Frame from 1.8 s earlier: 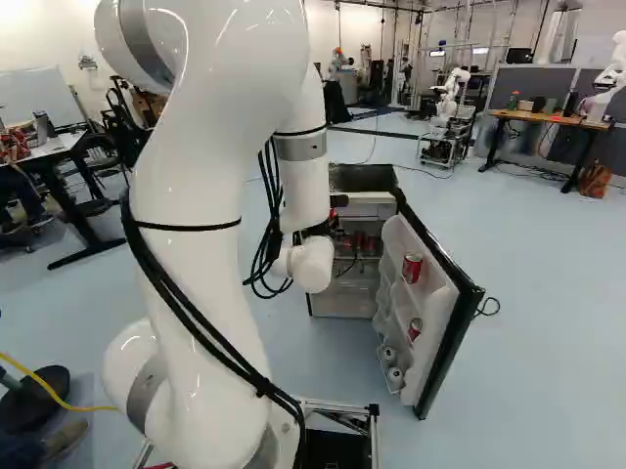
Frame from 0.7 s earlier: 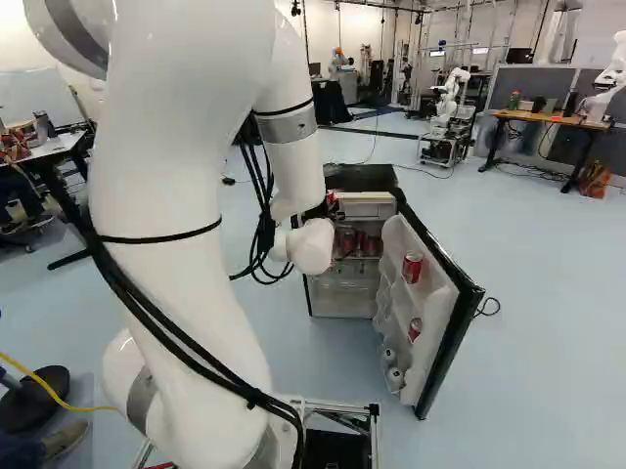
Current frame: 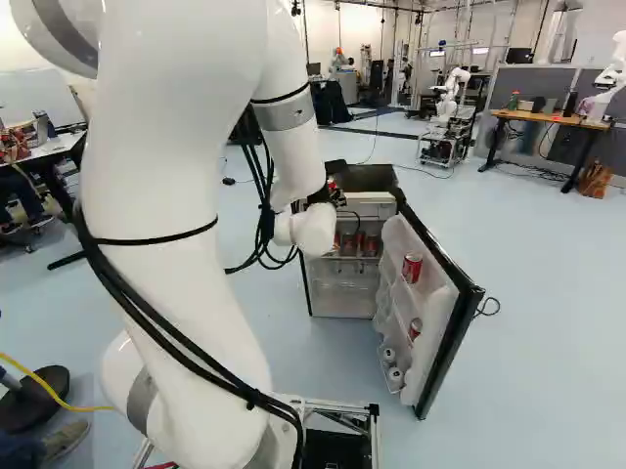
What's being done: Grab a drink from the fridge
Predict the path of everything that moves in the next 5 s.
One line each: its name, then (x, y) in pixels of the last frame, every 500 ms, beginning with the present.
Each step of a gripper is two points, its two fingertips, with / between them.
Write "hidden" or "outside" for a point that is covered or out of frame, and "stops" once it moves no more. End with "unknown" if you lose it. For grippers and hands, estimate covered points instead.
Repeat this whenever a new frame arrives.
robot gripper: (322, 192)/(338, 193) (324, 184)/(340, 185) (325, 182)/(341, 183) (326, 180)/(342, 181) (326, 179)/(343, 180) (319, 177)/(350, 177) (314, 176)/(357, 175) (327, 174)/(372, 173) (351, 175)/(396, 176) (376, 178)/(421, 184) (401, 182)/(443, 194)

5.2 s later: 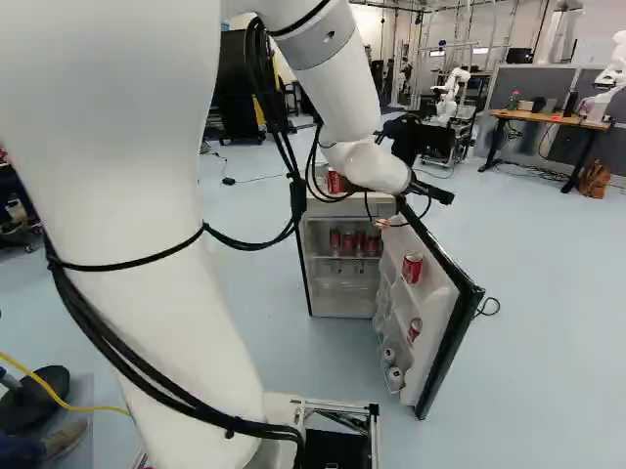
black mini fridge door: (423, 305) (423, 305) (423, 305) (423, 305) (423, 305) (421, 305) (416, 305) (410, 306) (400, 305) (373, 302) (356, 294)
robot gripper: (411, 183)/(451, 199) (425, 188)/(462, 213) (430, 196)/(467, 228) (435, 205)/(473, 242) (442, 215)/(478, 255) (446, 227)/(479, 269) (440, 231)/(471, 274) (433, 235)/(463, 280) (425, 239)/(453, 285) (405, 243)/(433, 288) (386, 246)/(414, 290)

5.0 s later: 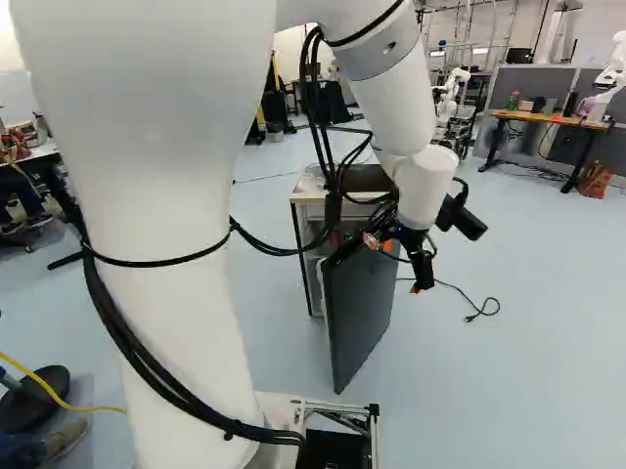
black mini fridge door: (356, 294) (347, 284) (346, 275) (346, 268) (348, 262) stops
robot gripper: (386, 246)/(414, 290) (368, 249)/(397, 292) (353, 257)/(391, 295) (342, 264)/(388, 293) (333, 267)/(383, 283) (322, 261)/(369, 266) (310, 248)/(354, 249) (302, 237)/(346, 234) (300, 227)/(343, 223) (301, 223)/(343, 218) (302, 221)/(343, 215)

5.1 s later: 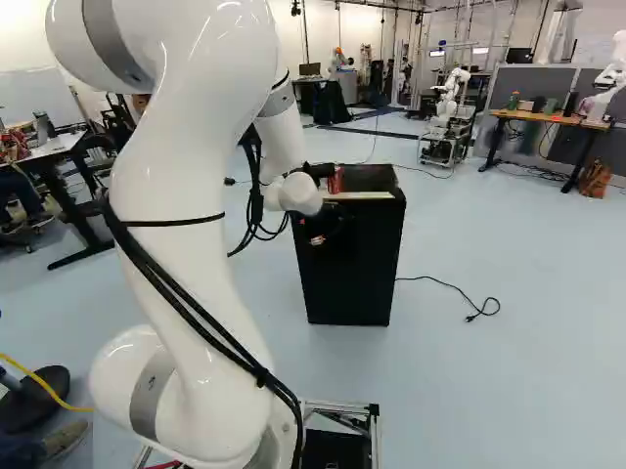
robot gripper: (302, 221)/(343, 215) (302, 221)/(343, 215) (302, 221)/(343, 215) (302, 221)/(343, 215) (301, 223)/(342, 217) (300, 218)/(343, 213) (299, 203)/(345, 202) (303, 191)/(348, 190) (308, 180)/(352, 179) (314, 177)/(351, 177) (324, 178)/(344, 178)

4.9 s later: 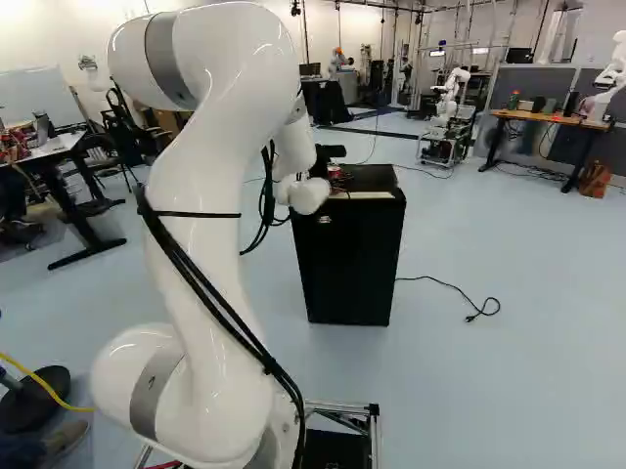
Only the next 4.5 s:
red soda can: (335, 180) (334, 178) (332, 173) (331, 167) (328, 167) (321, 173) (314, 181) (304, 197) (294, 213) (288, 223)
robot gripper: (324, 178)/(344, 178) (326, 177)/(341, 177) (325, 172)/(341, 172) (323, 167)/(340, 167) (320, 167)/(337, 167) (313, 173)/(331, 173) (305, 181)/(324, 181) (294, 197)/(314, 196) (283, 213)/(305, 212) (278, 223)/(300, 222)

